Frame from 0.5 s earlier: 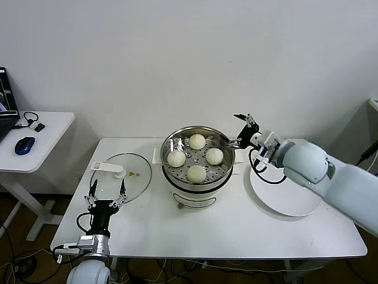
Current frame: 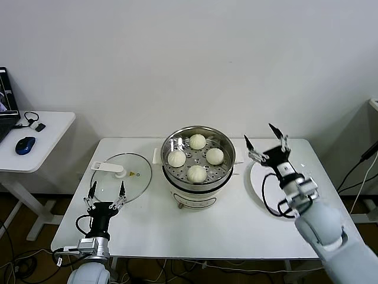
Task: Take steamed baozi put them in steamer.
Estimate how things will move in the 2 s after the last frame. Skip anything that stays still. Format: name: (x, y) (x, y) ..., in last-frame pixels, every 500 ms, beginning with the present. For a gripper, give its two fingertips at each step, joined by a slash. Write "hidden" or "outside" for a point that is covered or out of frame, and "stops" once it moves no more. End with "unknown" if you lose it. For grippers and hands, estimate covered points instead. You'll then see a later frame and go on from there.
robot's right gripper: (266, 126)/(242, 137) (287, 176)/(260, 178) (300, 187)/(273, 185) (301, 190)/(274, 187) (300, 191)/(273, 189)

